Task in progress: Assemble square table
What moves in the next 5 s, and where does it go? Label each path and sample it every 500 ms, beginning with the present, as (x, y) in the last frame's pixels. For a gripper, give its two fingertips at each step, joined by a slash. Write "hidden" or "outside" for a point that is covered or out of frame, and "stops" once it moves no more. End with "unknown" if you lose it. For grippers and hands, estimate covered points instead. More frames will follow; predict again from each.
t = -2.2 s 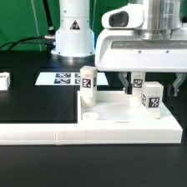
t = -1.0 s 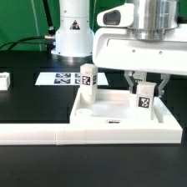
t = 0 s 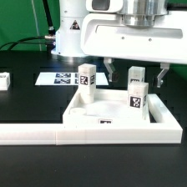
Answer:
gripper: (117, 81)/(152, 85) (99, 72)/(135, 74) (92, 71)/(127, 72) (72, 71)/(108, 71) (47, 70)/(82, 71) (5, 69)/(38, 71) outside/(23, 71) outside/(11, 73) outside/(10, 74) outside/(10, 74) outside/(12, 74)

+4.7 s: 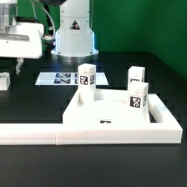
white table leg: (3, 81) (3, 81) (3, 81) (3, 81) (3, 81) (3, 81) (3, 81) (3, 81) (5, 81) (10, 77) (13, 71)
gripper: outside/(12, 74) outside/(12, 75) outside/(16, 77) outside/(17, 78) outside/(12, 77) outside/(15, 79) outside/(16, 79) outside/(10, 82) outside/(9, 82) (5, 77)/(16, 76) (6, 72)/(18, 71)

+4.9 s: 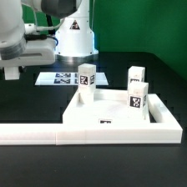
white table leg: (13, 71) (15, 68) (17, 65) (19, 65) (24, 65) (39, 65) (53, 66) (56, 66) (67, 69) (72, 71) (71, 74)
gripper: (7, 72)/(19, 71) (3, 76)/(15, 75) (10, 70)/(23, 70) (1, 72)/(14, 72) (19, 70)/(33, 70) (19, 71)/(34, 71) (50, 71)/(65, 70) (44, 72)/(60, 73) (58, 74)/(74, 74) (64, 77)/(81, 78) (66, 82)/(82, 82)

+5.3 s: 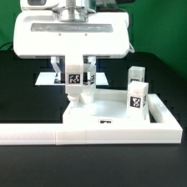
white table leg: (74, 76) (72, 78) (70, 79) (74, 82) (77, 87) (80, 93) (80, 95) (79, 96) (78, 96) stops
gripper: (65, 83)/(81, 83) (61, 83)/(77, 83) (61, 85)/(77, 86) (64, 87)/(80, 88) (68, 92)/(84, 92) (71, 97)/(86, 97) (70, 99)/(85, 99) (71, 99)/(86, 99) (61, 99)/(95, 99) (55, 85)/(91, 85) (57, 86)/(93, 84)

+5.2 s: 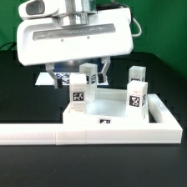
white square tabletop: (108, 109) (108, 109) (108, 109) (108, 109) (108, 109) (108, 109) (109, 108) (110, 108) (110, 107) (108, 105) (106, 105)
white table leg: (88, 83) (88, 83) (88, 83) (88, 83) (88, 83) (88, 83) (88, 83) (88, 82) (84, 82) (76, 83) (73, 83)
white table leg: (137, 85) (137, 85) (137, 85) (137, 85) (137, 85) (137, 85) (137, 85) (137, 84) (130, 83) (121, 81) (118, 81)
white table leg: (136, 101) (136, 101) (136, 101) (136, 101) (136, 101) (136, 101) (137, 100) (139, 99) (142, 97) (142, 94) (140, 94)
white table leg: (78, 96) (78, 96) (78, 96) (78, 96) (78, 96) (78, 96) (78, 96) (79, 95) (82, 94) (85, 94) (84, 93)
gripper: (62, 88)/(97, 83) (66, 89)/(101, 82) (62, 85)/(97, 81) (62, 86)/(97, 82) (63, 84)/(98, 82) (60, 87)/(94, 85) (68, 87)/(88, 86) (70, 87)/(85, 86) (72, 85)/(87, 85) (80, 86)/(94, 86) (82, 87)/(92, 87)

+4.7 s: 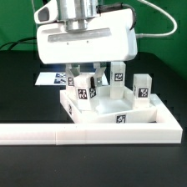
white square tabletop: (107, 105) (105, 106) (105, 106) (105, 106) (105, 106) (105, 106) (105, 106) (105, 106) (105, 106) (104, 107) (102, 108)
white table leg: (142, 93) (139, 94) (138, 94) (138, 94) (138, 94) (138, 94) (138, 94) (138, 94) (138, 95) (136, 95) (133, 96)
white table leg: (86, 94) (82, 93) (82, 94) (82, 94) (82, 95) (82, 95) (82, 95) (82, 95) (82, 95) (79, 95) (77, 95)
gripper: (80, 86)/(93, 87) (82, 87)/(93, 88) (76, 89)/(106, 88) (71, 90)/(106, 87) (69, 91)/(102, 87) (66, 91)/(96, 86) (69, 92)/(98, 85) (69, 95)/(99, 87) (68, 95)/(99, 87) (77, 93)/(90, 90) (74, 93)/(88, 90)

